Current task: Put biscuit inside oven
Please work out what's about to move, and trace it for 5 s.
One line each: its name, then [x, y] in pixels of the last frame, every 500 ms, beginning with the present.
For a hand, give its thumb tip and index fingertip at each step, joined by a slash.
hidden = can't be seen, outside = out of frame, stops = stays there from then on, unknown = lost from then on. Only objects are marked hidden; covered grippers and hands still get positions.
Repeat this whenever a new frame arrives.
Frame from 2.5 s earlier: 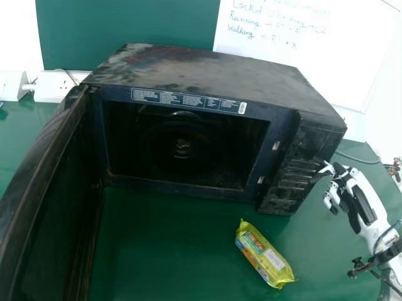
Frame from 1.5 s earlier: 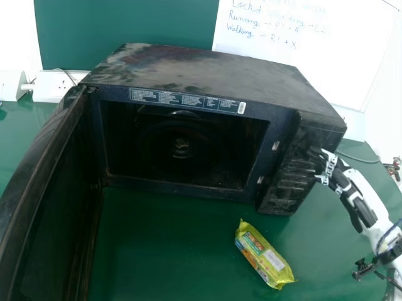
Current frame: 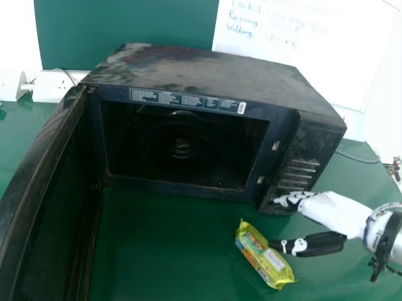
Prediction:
right robot hand: [268, 244]/[268, 203] [267, 249]/[268, 207] [265, 254]/[267, 212] [263, 258]/[268, 215] [256, 260]/[266, 219] [251, 256]/[265, 215] [245, 252]/[261, 212] [242, 260]/[257, 220] [245, 269]/[258, 229] [252, 273]/[263, 235] [249, 272]/[263, 234]

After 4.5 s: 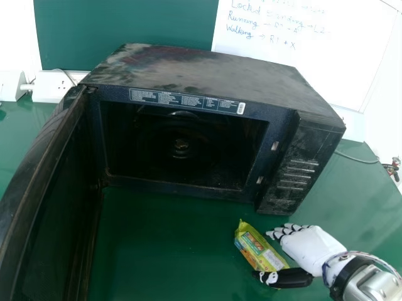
yellow-green biscuit packet: [264, 255] [264, 255] [264, 255] [264, 255] [264, 255] [262, 253] [260, 251] [259, 249] [260, 245] [261, 241] [250, 229]
right robot hand: [252, 273]/[263, 235] [249, 272]/[263, 234] [245, 270]/[260, 233] [248, 272]/[264, 237] [251, 273]/[268, 238] [249, 270]/[266, 237] [247, 268]/[264, 236] [247, 264]/[264, 235] [249, 258]/[267, 235] [251, 253]/[269, 234] [240, 242]/[258, 221]

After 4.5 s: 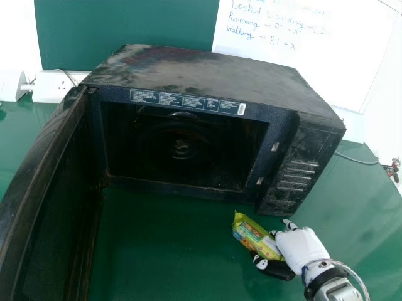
yellow-green biscuit packet: [261, 241] [250, 229] [239, 217] [225, 206] [217, 195] [206, 180] [199, 161] [196, 150] [194, 142] [192, 134] [199, 135]
right robot hand: [251, 253]/[269, 234] [240, 242]/[258, 221] [229, 232]/[248, 209] [216, 223]/[236, 198] [209, 211]/[227, 187] [199, 198]/[217, 173] [191, 175]/[212, 155] [187, 163]/[208, 145] [184, 152]/[205, 137] [180, 142]/[202, 129] [187, 144]/[208, 131]

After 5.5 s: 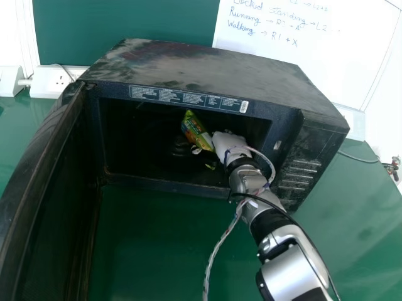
yellow-green biscuit packet: [202, 137] [202, 136] [202, 136] [203, 138] [205, 143] stops
right robot hand: [189, 145]/[210, 134] [190, 144]/[211, 134] [190, 143]/[212, 133] [186, 141]/[210, 128] [182, 139]/[208, 124] [181, 135]/[205, 120] [185, 134]/[207, 118] [189, 132]/[209, 114] [190, 140]/[208, 118] [189, 158]/[205, 133] [196, 175]/[211, 143]

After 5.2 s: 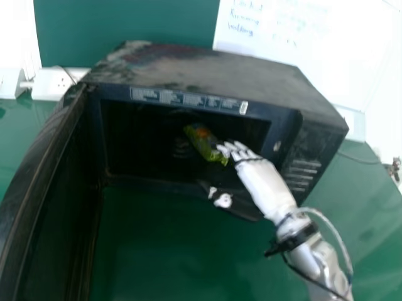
black microwave door: [49, 204] [49, 204] [49, 204] [49, 204] [52, 206] [56, 208] [62, 209] [68, 210] [80, 212] [98, 213] [100, 213]
left robot hand: outside outside outside outside [1, 288]/[19, 211] [2, 292]/[23, 213] [5, 297]/[32, 219] [9, 300]/[43, 226] [28, 300]/[64, 247] [47, 300]/[80, 262] [58, 300]/[92, 265]
right robot hand: [199, 182]/[215, 146] [234, 184]/[234, 144] [281, 175]/[267, 153] [327, 166]/[300, 161] [350, 162]/[319, 164] [351, 165]/[324, 164] [351, 167]/[325, 165] [352, 166]/[326, 166] [355, 162]/[327, 164] [359, 162]/[332, 164] [355, 164]/[332, 158]

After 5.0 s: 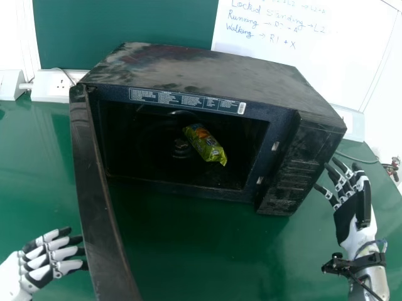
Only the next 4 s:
black microwave door: [100, 213] [112, 213] [133, 210] [155, 203] [173, 193] [184, 179] [187, 167] [185, 159] [183, 150]
left robot hand: [58, 300]/[92, 265] [70, 300]/[105, 255] [85, 300]/[122, 243] [104, 297]/[139, 227] [122, 288]/[155, 215] [138, 277]/[172, 212] [156, 265]/[188, 205] [171, 247]/[198, 194] [187, 228]/[209, 182]
right robot hand: [355, 164]/[332, 158] [356, 163]/[335, 156] [360, 158]/[336, 155] [365, 154]/[337, 155] [367, 153]/[336, 154] stops

